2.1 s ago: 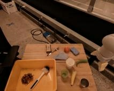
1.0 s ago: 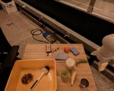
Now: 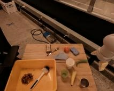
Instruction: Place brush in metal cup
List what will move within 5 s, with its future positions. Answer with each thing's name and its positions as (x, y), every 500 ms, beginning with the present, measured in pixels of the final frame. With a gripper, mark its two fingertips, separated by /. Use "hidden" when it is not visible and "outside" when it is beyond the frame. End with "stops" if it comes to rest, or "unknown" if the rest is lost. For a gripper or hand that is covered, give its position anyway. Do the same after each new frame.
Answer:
robot's right gripper: (99, 70)/(91, 55) (91, 64)/(82, 50) (78, 63)/(67, 49) (78, 63)/(67, 49) (70, 64)/(58, 52) (56, 66)/(44, 55) (55, 67)/(43, 56) (51, 68)/(40, 58) (47, 72)/(36, 63) (45, 76)/(34, 67) (44, 76)/(34, 67)

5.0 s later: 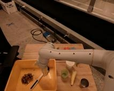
white dish brush with black bristles: (40, 77) (40, 77) (40, 77) (40, 77) (40, 77) (40, 77) (40, 76) (41, 73) (43, 68) (50, 66) (64, 67)
robot's right gripper: (44, 76)/(34, 67) (46, 77)/(36, 68) (45, 78)/(36, 70) (44, 80)/(35, 72) (42, 79)/(37, 75) (40, 76)/(39, 76) (40, 76)/(40, 76) (38, 74)/(38, 73) (38, 68)/(37, 67) (50, 66)/(49, 65) (64, 67)/(63, 66)

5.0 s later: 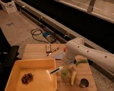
white dish brush with black bristles: (64, 67) (65, 67) (70, 67) (74, 68) (77, 71) (78, 73) (77, 75) (77, 77) (76, 78) stops
robot's right gripper: (64, 67)/(63, 66) (64, 67)/(64, 67) (67, 67)/(66, 67) (74, 68)/(74, 67) (77, 72)/(77, 71) (77, 73)/(77, 72) (76, 74)/(76, 74) (76, 77)/(76, 76) (75, 79)/(75, 77) (73, 84)/(76, 75) (74, 84)/(78, 72)

